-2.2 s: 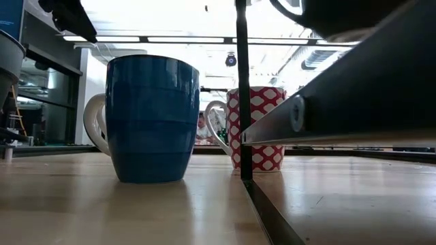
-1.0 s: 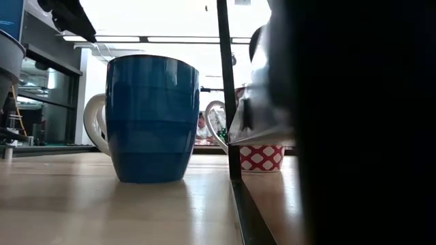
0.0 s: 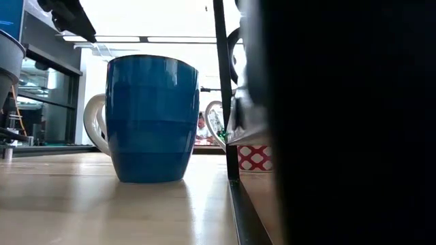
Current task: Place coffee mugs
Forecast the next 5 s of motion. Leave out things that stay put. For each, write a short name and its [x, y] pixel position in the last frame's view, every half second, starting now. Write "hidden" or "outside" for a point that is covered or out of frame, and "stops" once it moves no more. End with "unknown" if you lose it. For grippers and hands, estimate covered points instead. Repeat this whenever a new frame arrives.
black-framed wooden shelf: [327, 102] [301, 102] [281, 102] [257, 102] [234, 102] [227, 102] stops
blue mug with white handle: [148, 118] [148, 118] [148, 118] hidden [140, 118] [137, 118] stops

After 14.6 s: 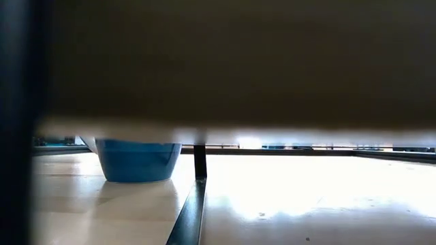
black-framed wooden shelf: [223, 102] [223, 102] [223, 102] [223, 102] [223, 102] [223, 102] [223, 102] [221, 102] [218, 102] [213, 102] [213, 102]

